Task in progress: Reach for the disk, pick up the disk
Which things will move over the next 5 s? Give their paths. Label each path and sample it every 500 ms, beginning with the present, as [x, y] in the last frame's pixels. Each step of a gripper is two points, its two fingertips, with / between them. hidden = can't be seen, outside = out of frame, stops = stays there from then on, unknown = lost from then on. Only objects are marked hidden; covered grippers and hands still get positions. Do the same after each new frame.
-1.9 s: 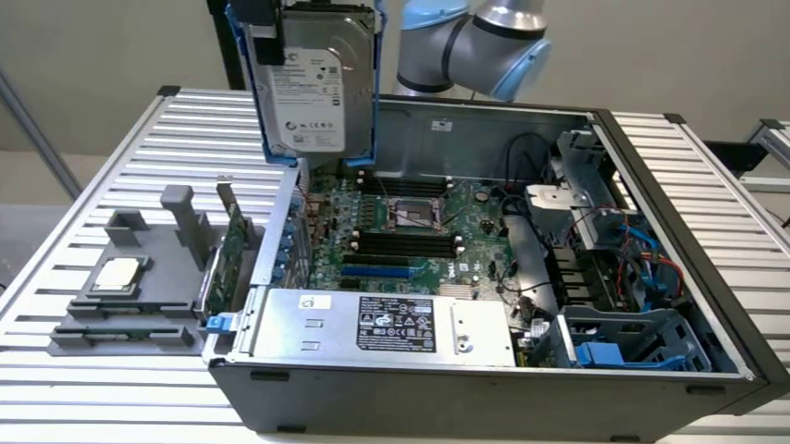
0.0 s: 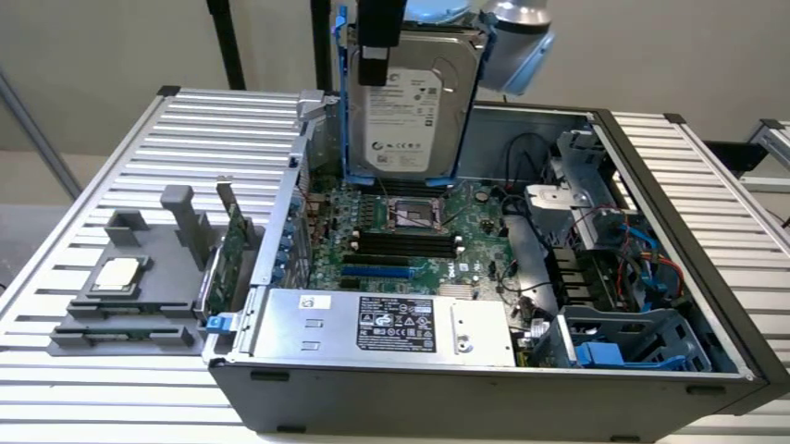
hard disk in blue caddy: [407, 106] [431, 113] [455, 120] [478, 127] [502, 134] [526, 143] [550, 152] [573, 163] [596, 174] [619, 186] [639, 200]
gripper: [377, 78]/[378, 95] [400, 84]/[402, 102] [423, 91]/[426, 109] [446, 98]/[450, 117] [468, 106]/[473, 126] [490, 115]/[496, 135] [512, 124]/[519, 145] [534, 134]/[543, 156] [557, 146]/[567, 169] [578, 159]/[589, 184] [598, 174]/[611, 200]

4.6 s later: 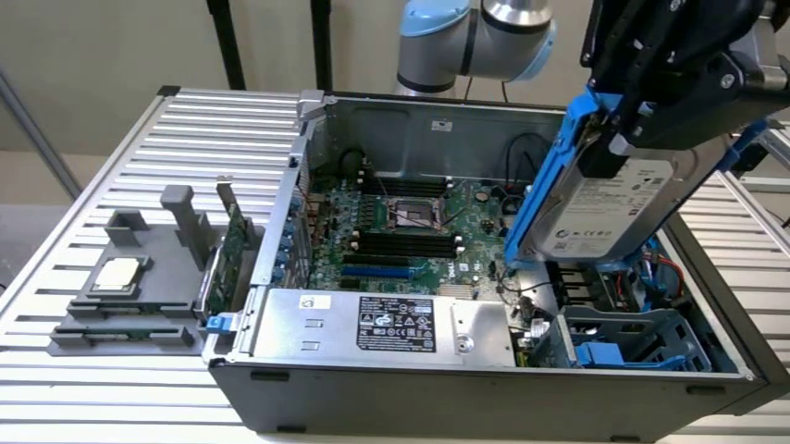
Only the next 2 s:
hard disk in blue caddy: [623, 189] [642, 203] [662, 218] [681, 232] [700, 247]
gripper: [582, 162]/[593, 187] [603, 177]/[615, 204] [627, 192]/[641, 220] [656, 205]/[672, 234] [682, 217]/[700, 247]

